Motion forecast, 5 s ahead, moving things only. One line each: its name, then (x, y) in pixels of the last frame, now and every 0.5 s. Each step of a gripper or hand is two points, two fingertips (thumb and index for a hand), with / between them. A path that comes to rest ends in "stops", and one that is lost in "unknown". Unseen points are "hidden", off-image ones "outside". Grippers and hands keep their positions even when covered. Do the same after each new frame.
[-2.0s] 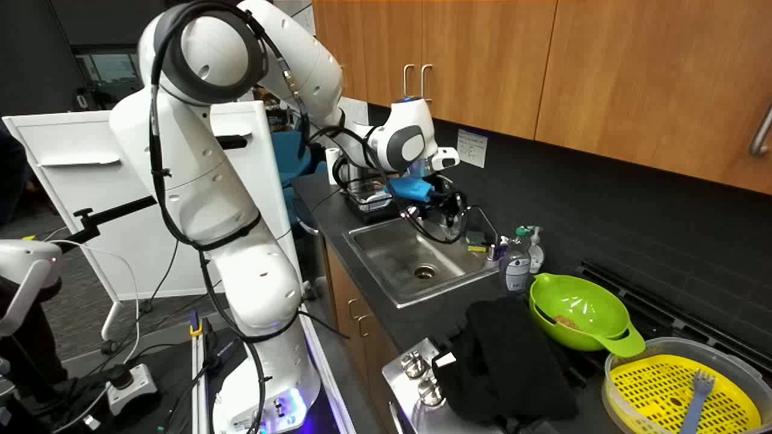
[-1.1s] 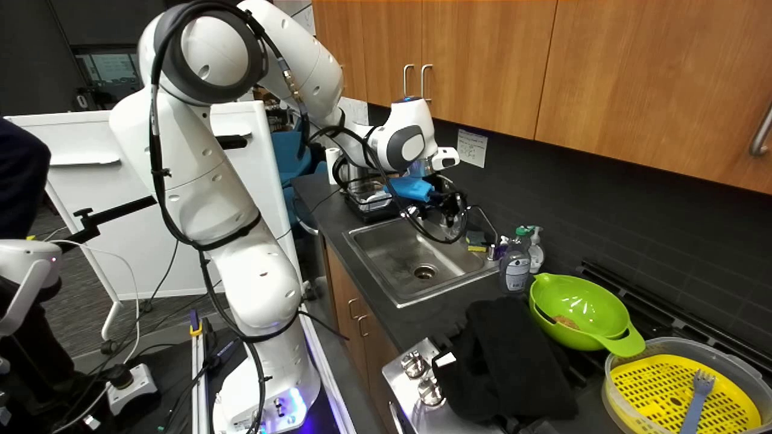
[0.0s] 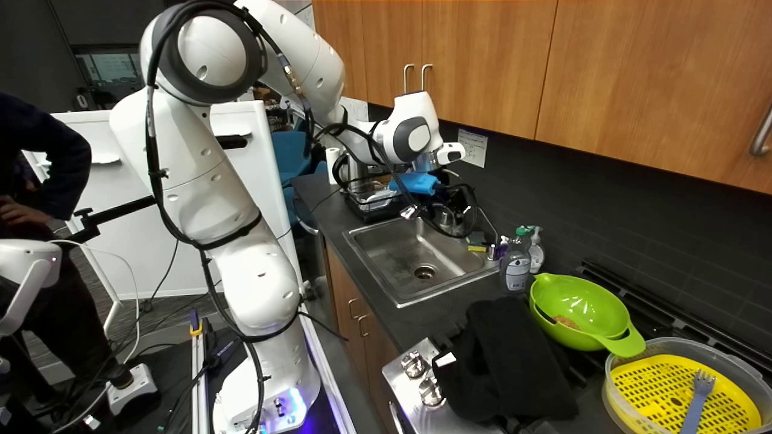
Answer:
hand on the right: (17, 201)/(0, 207) (15, 200)/(0, 206) (19, 200)/(0, 206) (24, 199)/(3, 203) (26, 199)/(4, 203) (26, 200)/(4, 204) (27, 200)/(4, 205) (27, 200)/(4, 205) (27, 199)/(5, 204) (28, 199)/(6, 204) (34, 200)/(12, 204)
gripper: (458, 223)/(433, 218) (497, 208)/(472, 206) (521, 211)/(500, 205) (530, 226)/(519, 214) (531, 238)/(532, 219) (542, 237)/(553, 216) (541, 235)/(556, 214) (548, 228)/(562, 206) (627, 170)/(637, 147) (683, 161)/(700, 127) (765, 191)/outside

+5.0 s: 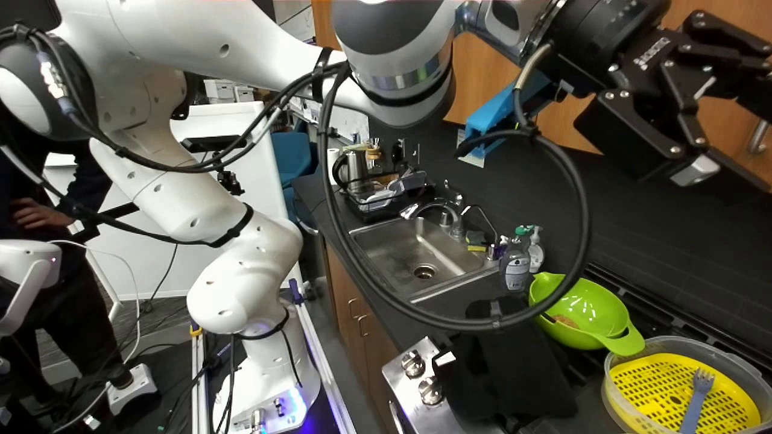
white VR controller: hidden hidden hidden (90, 137) (69, 128) (44, 130) (33, 132) (77, 154) (77, 152) (85, 139) (95, 141)
hand on the left: outside outside outside (90, 133)/(111, 144) (69, 123)/(94, 131) (43, 123)/(70, 130) (32, 125)/(55, 130) (75, 150)/(102, 155) (75, 149)/(103, 151) (87, 135)/(110, 140) (96, 136)/(118, 143)
hand on the right: (34, 200)/(12, 204) (33, 198)/(10, 203) (100, 187)/(80, 193) outside outside outside outside outside outside outside outside
gripper: (765, 191)/outside outside outside outside outside outside outside (742, 163)/outside (670, 185)/outside (691, 171)/outside (702, 158)/outside

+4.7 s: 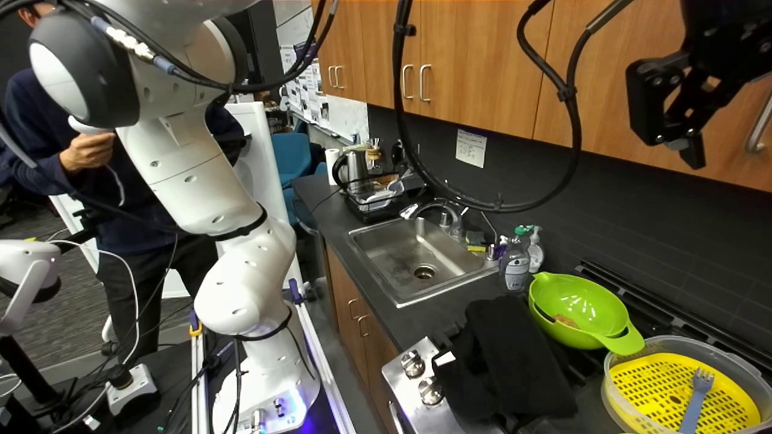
white VR controller: (90, 133) (98, 148) (106, 163) (96, 168) (86, 172) (105, 151) (96, 151) (120, 156) (129, 156) stops
hand on the left: (93, 128)/(115, 135) (99, 143)/(121, 150) (105, 159)/(128, 165) (95, 164)/(118, 168) (84, 169)/(107, 170) (105, 148)/(130, 154) (98, 146)/(123, 151) (121, 150)/(145, 155) (130, 150)/(154, 155) stops
gripper: (701, 159)/outside (687, 154)/outside (656, 109)/outside (649, 96)/(762, 88) (691, 92)/outside (701, 93)/outside (709, 106)/outside (699, 98)/outside (681, 112)/outside (722, 110)/outside (741, 98)/outside

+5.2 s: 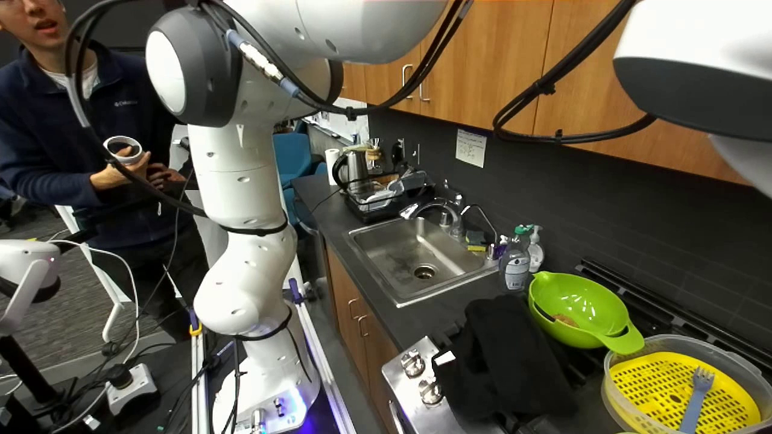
white VR controller: (123, 156) (119, 160) (120, 164) (122, 167) (128, 176) (138, 175) (140, 172) (141, 171) (139, 171) (123, 167) (100, 162)
hand on the left: (125, 149)/(148, 154) (123, 153)/(145, 157) (123, 157)/(146, 160) (123, 161)/(147, 163) (129, 171)/(151, 172) (138, 169)/(161, 170) (140, 166)/(162, 167) (141, 166)/(163, 166) (139, 165)/(161, 166) (123, 160)/(145, 162) (102, 155)/(124, 159)
gripper: (745, 100)/outside outside outside outside outside outside outside outside outside outside outside

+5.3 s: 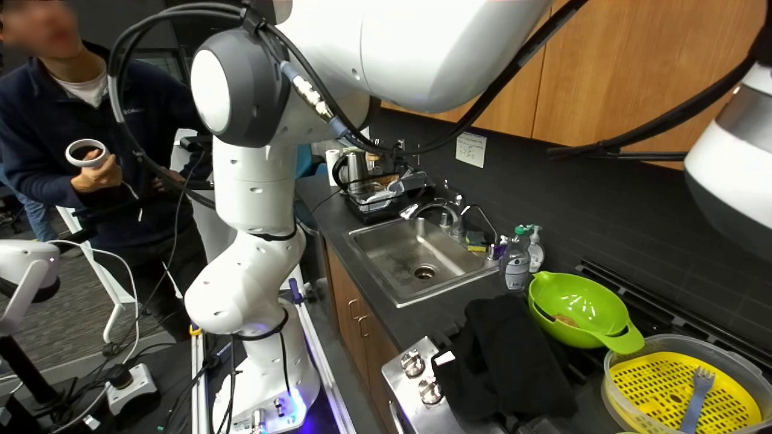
white VR controller: (89, 160) (73, 161) (57, 162) (44, 164) (39, 166) (37, 166) (35, 166) (33, 166) (30, 166) (30, 164) (33, 156)
hand on the left: (92, 153)/(113, 158) (75, 154)/(96, 160) (59, 155)/(79, 162) (46, 157)/(65, 164) (40, 160)/(61, 168) (38, 160)/(59, 168) (36, 160)/(57, 168) (35, 160)/(55, 168) (32, 159)/(51, 167) (31, 157)/(50, 166) (34, 148)/(53, 156)

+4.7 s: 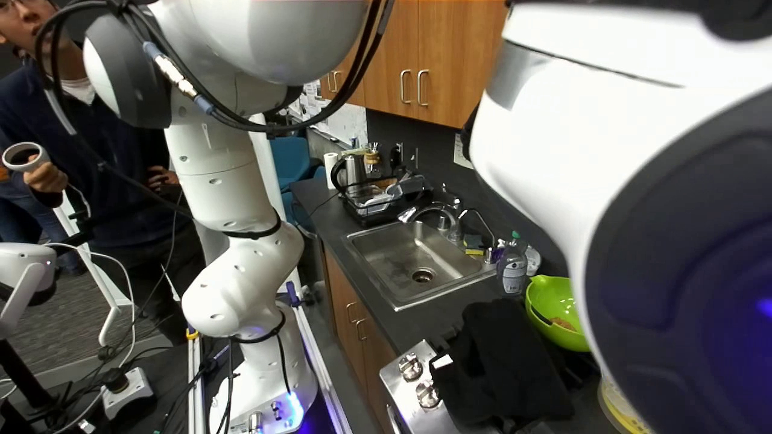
white VR controller: (30, 164) (35, 152) (29, 146) (22, 141) (17, 136) (15, 135) (17, 125) (17, 118) (10, 121) (10, 123) (2, 116)
hand on the left: (31, 157)/(51, 165) (35, 144)/(54, 152) (27, 139)/(47, 147) (18, 133)/(39, 142) (11, 129)/(32, 138) (9, 127)/(29, 138) (11, 118)/(30, 127) (11, 112)/(30, 119) (4, 115)/(21, 123) (4, 119)/(21, 130) (0, 113)/(17, 127)

